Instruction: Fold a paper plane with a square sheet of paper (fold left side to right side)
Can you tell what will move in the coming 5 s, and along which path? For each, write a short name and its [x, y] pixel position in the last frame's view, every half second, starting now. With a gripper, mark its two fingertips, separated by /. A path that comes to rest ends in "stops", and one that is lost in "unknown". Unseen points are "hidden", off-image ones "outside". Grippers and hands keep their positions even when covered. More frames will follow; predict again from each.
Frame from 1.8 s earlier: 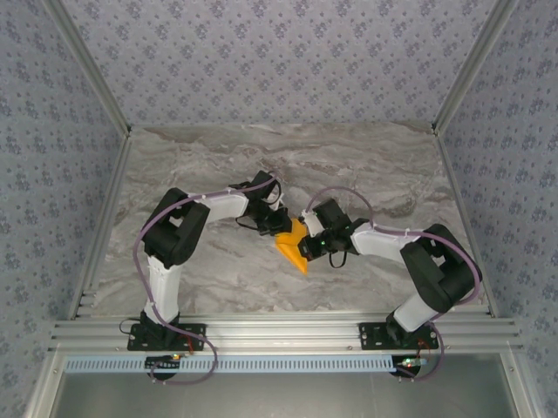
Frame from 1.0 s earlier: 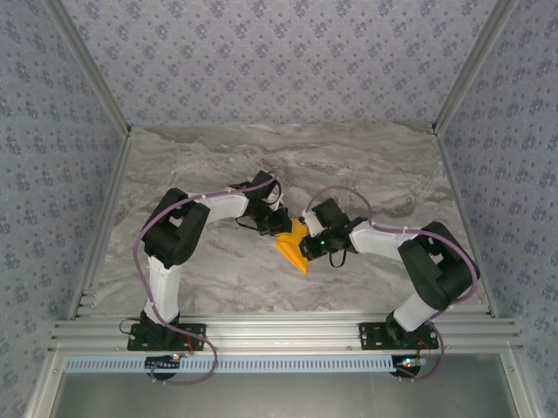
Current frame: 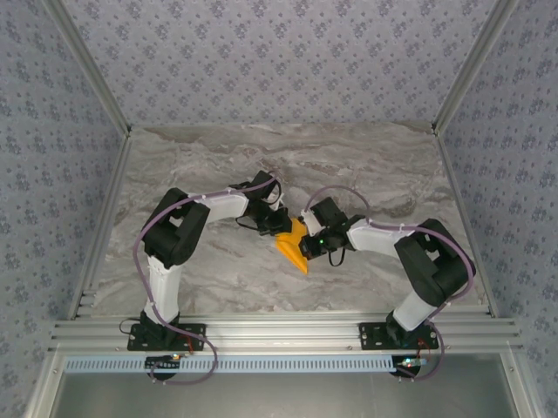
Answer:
robot's left gripper: [289, 234]/[290, 234] [287, 234]/[290, 233] [278, 227]/[281, 226] [289, 252]/[292, 251] [286, 255]/[288, 255] stops
robot's right gripper: [301, 251]/[302, 251] [301, 251]/[302, 251] [301, 251]/[301, 251] [300, 252]/[300, 251] [299, 252]/[300, 251] [300, 237]/[307, 235] [291, 264]/[297, 263] [294, 268]/[299, 268] [295, 271]/[300, 271] [299, 273]/[302, 272] [308, 281]/[311, 281]

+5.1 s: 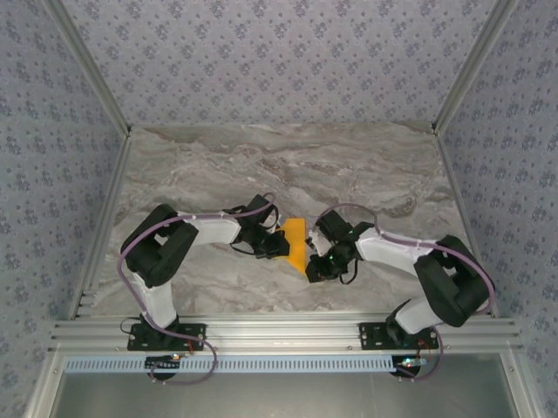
robot's left gripper: [286, 256]/[287, 255] [286, 256]/[287, 255] [286, 256]/[287, 255] [286, 255]/[287, 255] [289, 260]/[290, 260] [292, 262]/[293, 262] [290, 261]/[291, 261] [279, 251]/[279, 251] [265, 242]/[265, 241] [274, 235]/[276, 235] [282, 250]/[283, 250]
robot's right gripper: [309, 281]/[312, 281] [298, 260]/[300, 259] [295, 262]/[298, 262] [299, 270]/[302, 270] [301, 270]/[301, 270] [301, 270]/[301, 270] [301, 270]/[301, 270] [298, 266]/[299, 266] stops

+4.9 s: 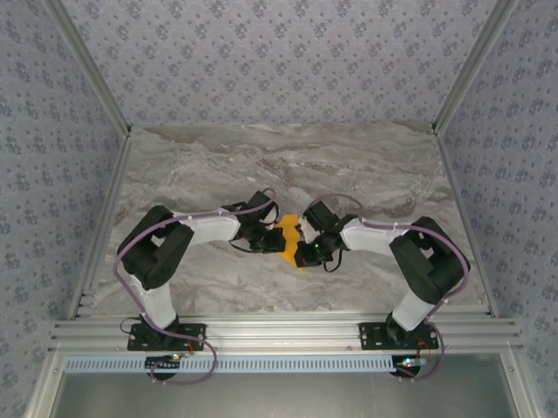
robot's left gripper: [281, 250]/[283, 250] [282, 250]/[283, 250] [282, 250]/[283, 250] [282, 249]/[283, 249] [279, 230]/[286, 229] [252, 236]/[264, 231] [255, 237]/[267, 232] [263, 243]/[276, 238] [278, 239]/[288, 235] [282, 238]/[286, 236] [283, 234]/[288, 232]
robot's right gripper: [298, 266]/[298, 266] [298, 268]/[298, 267] [300, 269]/[300, 269] [315, 276]/[315, 275] [317, 261]/[324, 261] [299, 249]/[312, 246] [294, 246]/[298, 245] [298, 242]/[299, 242] [299, 244]/[300, 244] [300, 241]/[308, 239] [295, 261]/[306, 254]

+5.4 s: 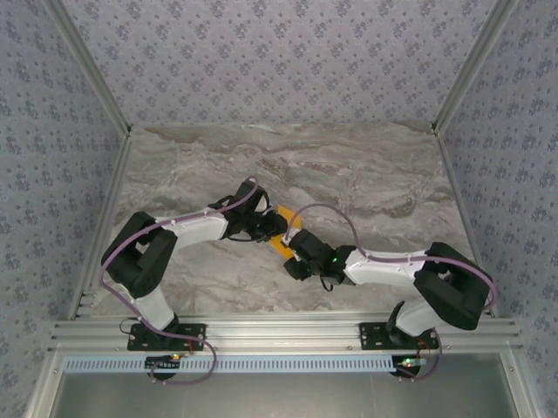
robot's left gripper: [283, 234]/[288, 231] [283, 234]/[288, 231] [273, 226]/[286, 220] [256, 235]/[269, 229] [274, 237]/[284, 232] [278, 238]/[289, 233] stops
robot's right gripper: [289, 264]/[299, 256] [291, 260]/[297, 255] [293, 259]/[294, 259] [295, 258]/[296, 257] [296, 258]/[296, 258] [297, 258]/[297, 257] [297, 259]/[297, 259] [297, 258]/[299, 258] [300, 243]/[306, 243] [295, 240]/[300, 242] [296, 241]/[296, 241]

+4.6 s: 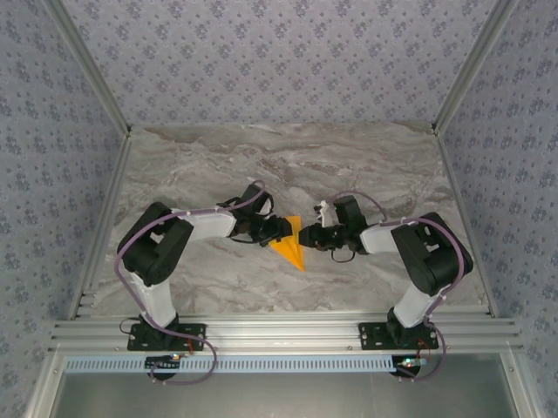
robot's right gripper: [295, 241]/[299, 242] [297, 241]/[297, 241] [300, 243]/[300, 243] [301, 244]/[301, 244] [298, 237]/[301, 238] [293, 241]/[297, 242] [295, 243]/[295, 243] [293, 244]/[298, 245] [292, 253]/[300, 252] [292, 256]/[298, 255] [293, 254]/[294, 254]

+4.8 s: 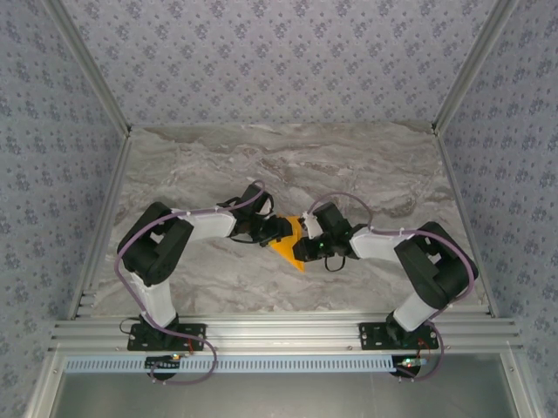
robot's left gripper: [280, 240]/[291, 235] [280, 240]/[291, 235] [280, 240]/[291, 235] [280, 240]/[291, 235] [280, 240]/[291, 235] [280, 240]/[291, 235] [280, 240]/[291, 235] [280, 236]/[288, 233] [291, 228]/[295, 227] stops
robot's right gripper: [293, 255]/[295, 254] [293, 252]/[293, 252] [292, 250]/[297, 250] [297, 237]/[304, 238] [295, 239]/[299, 240] [298, 240]/[299, 240] [299, 243]/[300, 243] [299, 243]/[300, 244] [299, 244]/[300, 244] [299, 243]/[302, 243] [292, 240]/[298, 240]

